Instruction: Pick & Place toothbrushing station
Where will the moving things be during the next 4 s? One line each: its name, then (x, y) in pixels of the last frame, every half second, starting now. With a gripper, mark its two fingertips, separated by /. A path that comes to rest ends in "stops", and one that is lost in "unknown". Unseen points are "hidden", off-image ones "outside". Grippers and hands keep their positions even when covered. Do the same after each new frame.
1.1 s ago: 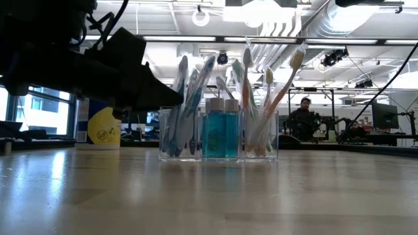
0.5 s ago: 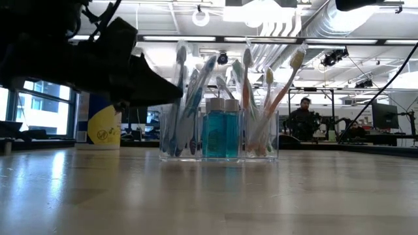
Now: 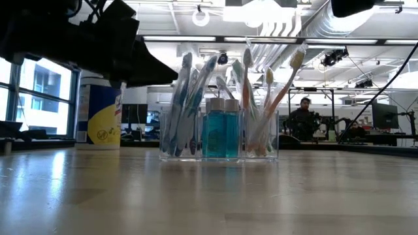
robot's left gripper: (171, 79)/(176, 76) (153, 54)/(156, 51) (119, 48)/(119, 48) (100, 60)/(100, 59) (81, 62)/(81, 62) (68, 53)/(68, 53) (71, 57)/(71, 57) stops
robot's right gripper: outside outside outside outside (364, 11)/(363, 11) (347, 23)/(347, 23) (343, 39)/(343, 39) (344, 51)/(344, 51) (344, 51)/(344, 51)

